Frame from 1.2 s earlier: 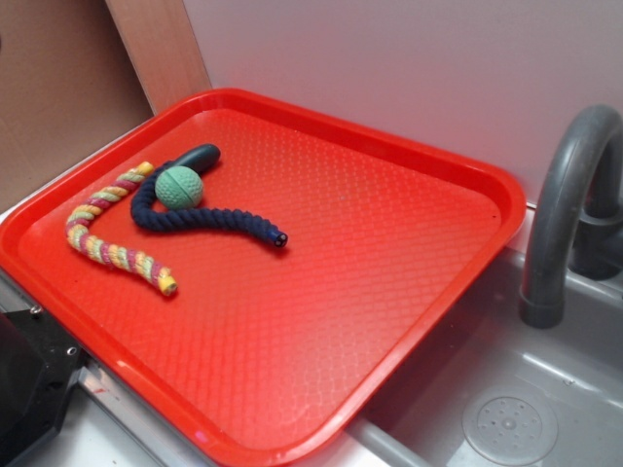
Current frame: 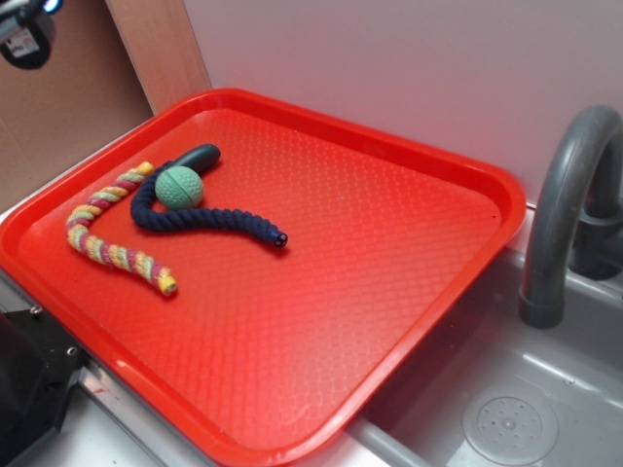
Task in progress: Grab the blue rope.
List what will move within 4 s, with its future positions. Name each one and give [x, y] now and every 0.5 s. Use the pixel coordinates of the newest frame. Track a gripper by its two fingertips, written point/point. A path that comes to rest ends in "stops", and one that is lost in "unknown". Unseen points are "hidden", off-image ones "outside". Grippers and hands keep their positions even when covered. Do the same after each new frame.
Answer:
blue rope: [189, 218] [189, 218] [189, 218] [189, 218] [189, 219] [186, 197] [181, 160] [175, 122] [171, 99]
light green ball: [179, 188] [179, 188] [179, 188] [179, 188] [179, 189] [189, 184] [205, 175] [221, 165] [231, 160]
robot's right gripper: [69, 7]/[70, 43] [159, 32]/[135, 85] [216, 108]/[192, 155] [253, 165]/[228, 210] [263, 195]/[239, 238] [263, 210]/[242, 248] [262, 219]/[249, 244] [253, 139]/[247, 159] [194, 52]/[195, 69]

